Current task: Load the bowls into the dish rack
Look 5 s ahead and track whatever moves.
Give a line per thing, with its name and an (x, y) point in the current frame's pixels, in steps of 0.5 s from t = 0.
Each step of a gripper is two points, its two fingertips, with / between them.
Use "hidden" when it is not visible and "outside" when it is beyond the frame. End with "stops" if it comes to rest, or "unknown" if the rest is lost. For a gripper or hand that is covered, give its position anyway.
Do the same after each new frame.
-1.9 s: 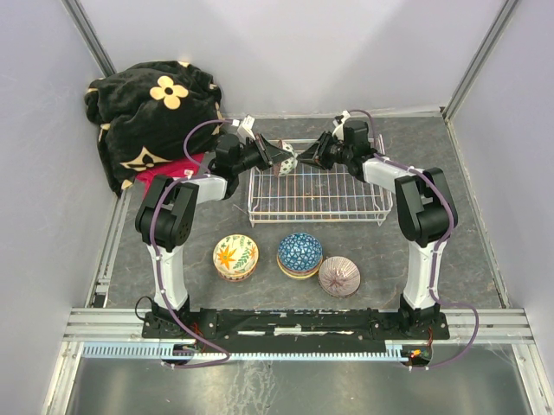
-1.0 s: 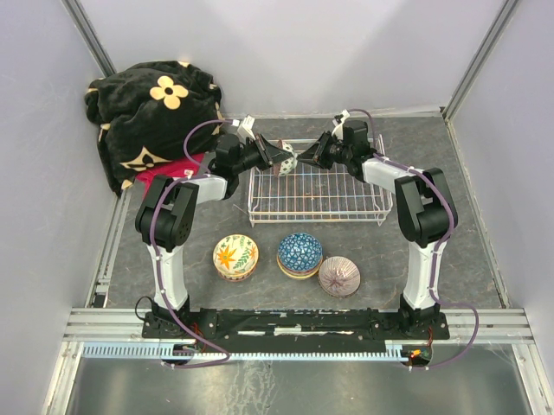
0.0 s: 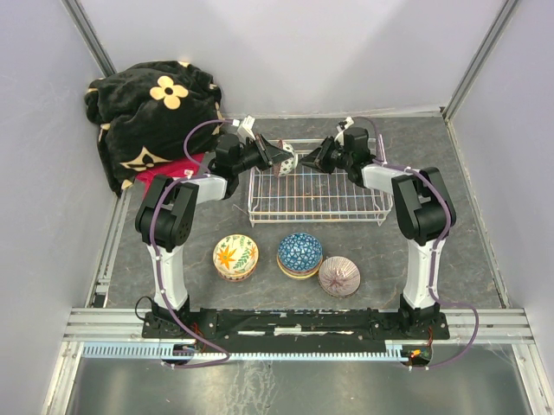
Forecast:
white spotted bowl with red interior: (287, 159) (281, 163) (277, 163) (275, 165) (274, 166) (273, 167) (273, 168) (273, 167) (277, 161) (283, 156) (286, 155)
robot's left gripper: (290, 155)/(290, 154) (289, 157)/(291, 155) (288, 159)/(292, 156) (280, 153)/(292, 149) (286, 154)/(301, 154) (280, 161)/(293, 162) (283, 165)/(287, 166) (283, 162)/(283, 162) (279, 152)/(279, 152) (291, 149)/(291, 149) (284, 152)/(284, 152)
robot's right gripper: (301, 161)/(302, 163) (296, 159)/(297, 161) (294, 159)/(296, 160) (294, 159)/(296, 161) (293, 159)/(295, 161) (291, 158)/(293, 160) (291, 156)/(293, 158) (295, 156)/(297, 158) (304, 153)/(306, 155) (304, 160)/(307, 162) (299, 161)/(302, 162)

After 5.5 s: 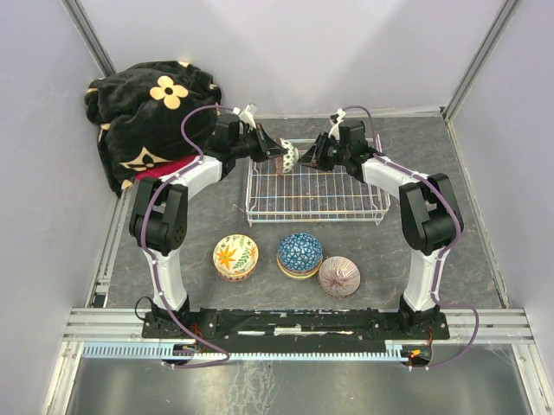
white spotted bowl with red interior: (287, 156) (287, 158) (286, 157) (286, 156) (286, 156) (286, 156) (286, 156) (285, 158) (283, 160) (278, 162) (272, 164)

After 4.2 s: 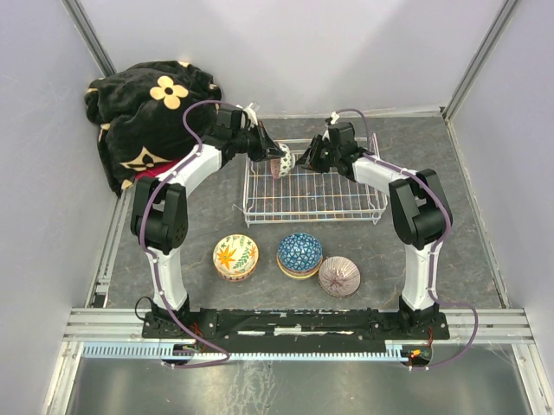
white spotted bowl with red interior: (282, 161) (276, 163) (271, 164) (271, 165) (272, 165) (272, 165) (268, 167) (266, 165) (273, 160) stops
robot's left gripper: (284, 155)/(284, 155) (282, 154)/(282, 154) (279, 155)/(281, 154) (272, 159)/(280, 157) (287, 153)/(299, 153) (274, 163)/(284, 164) (282, 167)/(282, 167) (273, 156)/(273, 156) (287, 158)/(287, 158) (279, 153)/(279, 153) (279, 154)/(279, 154)

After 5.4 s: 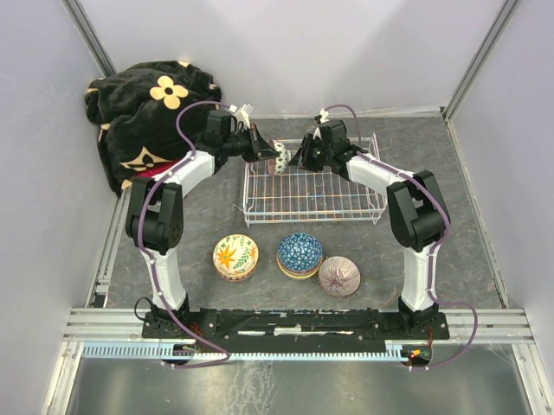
white spotted bowl with red interior: (278, 157) (276, 157) (275, 156) (273, 156) (270, 155) (265, 151) (257, 148) (241, 147) (235, 148) stops
white wire dish rack: (313, 181) (313, 181) (313, 181) (313, 180) (311, 179) (308, 175) (300, 172) (283, 172) (278, 172) stops
robot's left gripper: (279, 155)/(279, 155) (274, 154)/(274, 154) (271, 154)/(271, 154) (268, 155)/(268, 155) (262, 154)/(262, 154) (254, 156)/(254, 156) (249, 156)/(250, 156) (235, 165)/(241, 163) (231, 167)/(237, 165) (230, 163)/(236, 161) (212, 164)/(218, 162)
robot's right gripper: (290, 164)/(295, 166) (287, 166)/(291, 167) (287, 166)/(292, 167) (287, 165)/(294, 167) (288, 166)/(296, 168) (283, 163)/(295, 166) (281, 161)/(296, 165) (278, 162)/(294, 166) (271, 160)/(287, 163) (291, 169)/(309, 171) (307, 168)/(327, 166)

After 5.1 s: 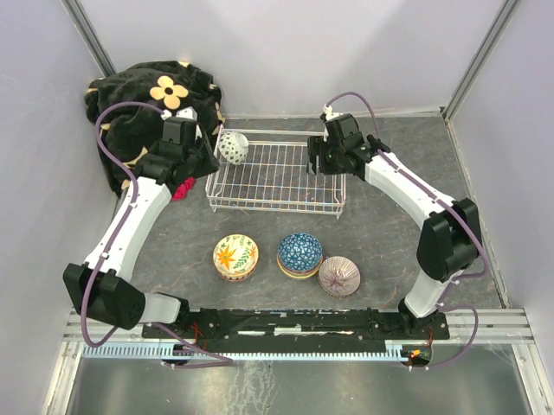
white spotted bowl with red interior: (234, 148) (239, 150) (248, 153) stops
cream bowl with orange flower pattern: (235, 254) (235, 254) (235, 254) (235, 254) (235, 254) (235, 254) (235, 254) (235, 249) (257, 220) (277, 184) (288, 158)
white wire dish rack: (278, 172) (286, 172) (299, 173) stops
robot's left gripper: (211, 167)/(218, 164) (211, 187)/(218, 185) (222, 196)/(232, 193) (257, 215)/(281, 219) (251, 234)/(277, 241) (251, 243)/(265, 247) (251, 249)/(260, 251) (254, 248)/(254, 248) (271, 215)/(271, 215) (287, 158)/(287, 158) (295, 137)/(295, 137)
robot's right gripper: (308, 170)/(329, 168) (327, 188)/(346, 185) (343, 193)/(365, 189) (344, 178)/(374, 175) (348, 183)/(378, 180) (345, 184)/(375, 181) (344, 184)/(374, 181) (343, 183)/(373, 181) (340, 184)/(370, 181) (338, 174)/(367, 173) (321, 156)/(349, 157)

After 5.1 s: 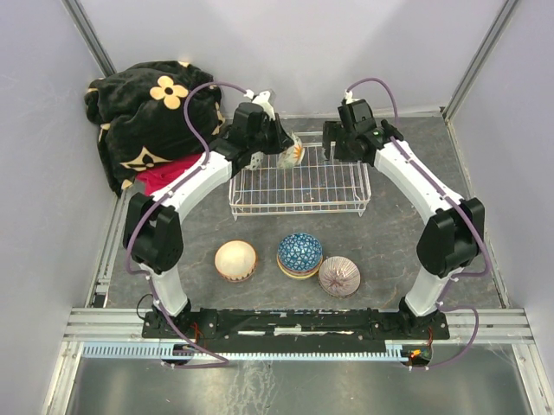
cream bowl with orange flower pattern: (291, 151) (294, 155) (292, 153) (290, 152) (288, 151) (283, 152) (278, 152) (273, 152) stops
robot's left gripper: (294, 142)/(294, 142) (295, 150)/(295, 150) (292, 146)/(292, 146) (288, 142)/(288, 142) (286, 142)/(286, 142) (278, 142)/(278, 142) (274, 142)/(274, 142) (255, 148)/(255, 148) (254, 149)/(255, 149) (248, 151)/(257, 147) (241, 145)/(253, 140)
robot's right gripper: (326, 156)/(353, 157) (323, 156)/(349, 159) (317, 159)/(342, 161) (312, 155)/(336, 158) (306, 158)/(326, 159) (305, 156)/(325, 158) (305, 156)/(324, 158) (303, 156)/(323, 158) (302, 158)/(322, 160) (301, 158)/(321, 160) (302, 162)/(323, 164)

